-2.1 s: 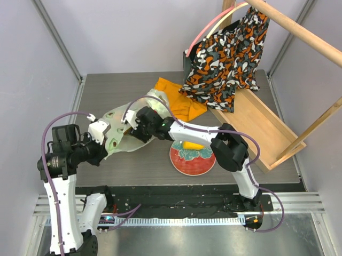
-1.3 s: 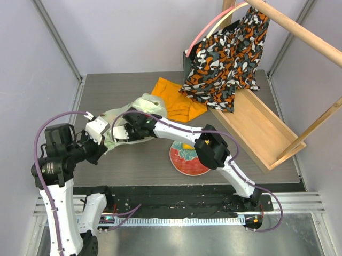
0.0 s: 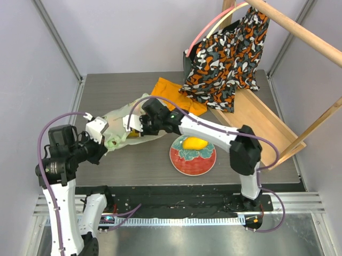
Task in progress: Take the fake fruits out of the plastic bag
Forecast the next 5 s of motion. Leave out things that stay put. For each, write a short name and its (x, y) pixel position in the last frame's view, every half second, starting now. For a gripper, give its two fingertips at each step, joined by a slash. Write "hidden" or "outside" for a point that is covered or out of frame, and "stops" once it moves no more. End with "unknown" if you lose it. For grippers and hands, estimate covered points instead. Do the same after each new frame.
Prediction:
pale green plastic bag: (134, 123) (134, 123) (132, 124) (131, 127) (130, 129) (132, 128) (132, 128) (132, 128) (132, 128) (130, 127) (135, 137)
orange-green mango: (134, 133) hidden hidden hidden (139, 122) (187, 142) (208, 155) (205, 153) stops
robot's left gripper: (107, 148)/(107, 149) (107, 151)/(107, 151) (107, 150)/(107, 150) (107, 151)/(108, 151) (107, 148)/(108, 148) (107, 146)/(107, 146) (107, 145)/(108, 145) (108, 146)/(108, 146) (106, 149)/(107, 149) (101, 149)/(102, 150) (93, 152)/(93, 152)
robot's right gripper: (144, 131)/(144, 131) (139, 138)/(139, 126) (130, 138)/(129, 131) (136, 138)/(134, 130) (142, 127)/(143, 116) (188, 146)/(189, 135) (206, 158)/(206, 149) (203, 158)/(205, 140) (162, 123)/(164, 109) (131, 139)/(131, 131) (156, 164)/(156, 156)

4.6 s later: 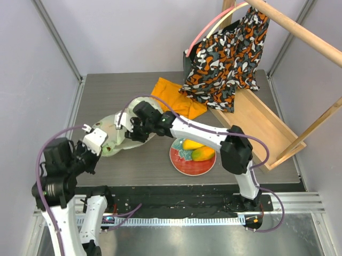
pale green plastic bag: (130, 127) (136, 138) (140, 146) (141, 143) (142, 139) (140, 140) (142, 140) (143, 140) (143, 140) (143, 141) (142, 142)
red bell pepper: hidden hidden (153, 153) hidden (159, 135) (164, 138) (192, 158) (203, 165) stops
toy pineapple: hidden hidden (124, 146) (125, 144) (128, 141) stops
robot's left gripper: (100, 153)/(101, 154) (94, 153)/(95, 153) (100, 159)/(100, 159) (101, 161)/(101, 161) (101, 160)/(101, 160) (103, 153)/(104, 153) (103, 151)/(104, 151) (102, 151)/(103, 151) (102, 152)/(103, 152) stops
robot's right gripper: (133, 139)/(134, 132) (149, 163)/(150, 155) (148, 159)/(149, 143) (148, 144)/(148, 140) (149, 124)/(149, 119) (155, 135)/(155, 129) (197, 166)/(195, 160) (199, 170)/(197, 165) (201, 172)/(196, 157) (157, 129)/(157, 121) (137, 150)/(137, 144)

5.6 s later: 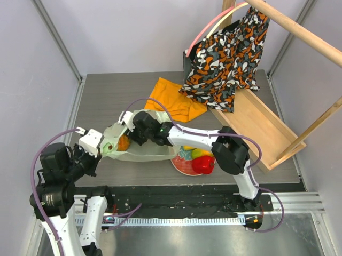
pale green plastic bag: (141, 138) (138, 138) (138, 138) (133, 141) (132, 136) (136, 134) (133, 129) (132, 130) (132, 136) (126, 134) (122, 137)
toy pineapple: (126, 141) (124, 143) (129, 144) (138, 144) (139, 142) (139, 132) (146, 113) (142, 94) (125, 82) (163, 105) (178, 138)
orange peach: hidden hidden hidden (131, 154) (122, 151) hidden (139, 135) (131, 133) (129, 134) (128, 131) (126, 132)
robot's left gripper: (101, 154)/(102, 155) (101, 154)/(102, 155) (101, 157)/(102, 158) (95, 150)/(96, 150) (94, 141)/(95, 141) (91, 139)/(92, 139) (67, 135)/(68, 135) (82, 135)/(83, 135) (77, 133)/(78, 133) (59, 132)/(60, 132) (61, 133)/(61, 133)
robot's right gripper: (133, 139)/(138, 132) (132, 141)/(134, 137) (134, 136)/(134, 136) (136, 130)/(136, 130) (138, 126)/(138, 126) (138, 113)/(138, 113) (156, 94)/(156, 94) (142, 68)/(142, 68) (128, 67)/(128, 67) (178, 94)/(178, 94) (183, 129)/(183, 129)

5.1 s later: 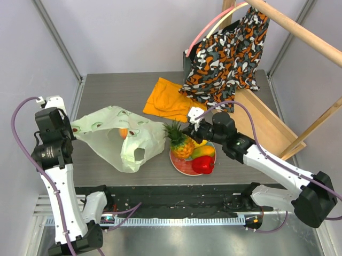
pale green plastic bag: (122, 138) (121, 138) (121, 138) (122, 140) (125, 140) (129, 141) (137, 139) (134, 138) (131, 137) (130, 136) (132, 128)
orange peach: (126, 132) (125, 131) (125, 131) (125, 131) (125, 131) (125, 133) (128, 137) (129, 139) (126, 143) hidden (136, 122)
robot's left gripper: (61, 133)/(62, 133) (64, 133)/(64, 133) (66, 133)/(67, 133) (69, 134)/(70, 134) (86, 137)/(87, 137) (96, 136)/(97, 136) (106, 142)/(107, 142) (104, 143)/(104, 143) (110, 143)/(111, 143) (110, 146)/(110, 146) (98, 131)/(99, 131)
robot's right gripper: (183, 130)/(183, 130) (179, 133)/(179, 133) (183, 137)/(184, 134) (185, 140)/(188, 133) (166, 112)/(172, 97) (123, 141)/(123, 130) (149, 156)/(151, 148) (130, 147)/(137, 134) (121, 147)/(133, 134) (125, 143)/(132, 135) (134, 131)/(138, 120)

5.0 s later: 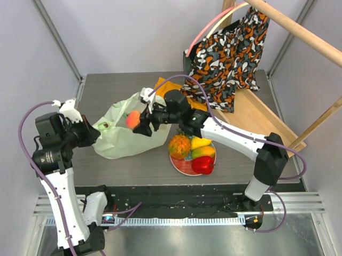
pale green plastic bag: (133, 128) (131, 126) (130, 124) (130, 124) (130, 124) (130, 124) (130, 124) (130, 125) (130, 129) (128, 134) (127, 141)
orange peach: (134, 120) (157, 141) (180, 163) hidden hidden hidden (186, 166) stops
robot's left gripper: (99, 132)/(99, 132) (94, 126)/(95, 126) (95, 127)/(95, 127) (96, 131)/(96, 131) (96, 132)/(96, 132) (96, 132)/(97, 132) (97, 131)/(98, 131) (101, 135)/(101, 135) (106, 142)/(106, 142) (99, 146)/(100, 147) (97, 149)/(97, 149)
robot's right gripper: (134, 130)/(138, 119) (172, 154)/(169, 139) (193, 172)/(182, 162) (194, 170)/(182, 163) (194, 168)/(183, 162) (195, 168)/(183, 161) (196, 166)/(182, 157) (184, 155)/(174, 141) (130, 134)/(131, 124) (135, 153)/(138, 145) (124, 148)/(130, 134)

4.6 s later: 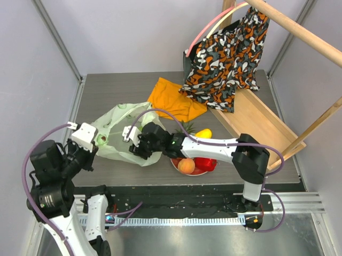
pale green plastic bag: (128, 134) (127, 142) (129, 143) (126, 142) (125, 142) (123, 146) (121, 147) (115, 139) (108, 131) (115, 131) (121, 133)
bumpy green fruit: (143, 131) hidden (120, 141) (121, 139) (124, 139) (126, 140) hidden hidden hidden hidden (120, 128)
robot's left gripper: (97, 146)/(98, 147) (97, 150)/(98, 150) (99, 152)/(100, 152) (100, 155)/(101, 155) (100, 153)/(100, 153) (98, 162)/(98, 162) (94, 162)/(94, 162) (95, 161)/(96, 162) (97, 159)/(97, 159) (91, 158)/(91, 159) (92, 156)/(92, 157)
robot's right gripper: (134, 154)/(136, 146) (124, 148)/(131, 134) (130, 152)/(134, 143) (128, 136)/(129, 134) (131, 137)/(132, 131) (135, 174)/(136, 166) (119, 151)/(126, 136) (108, 143)/(121, 131) (109, 126)/(109, 125) (131, 136)/(131, 136) (119, 140)/(130, 131)

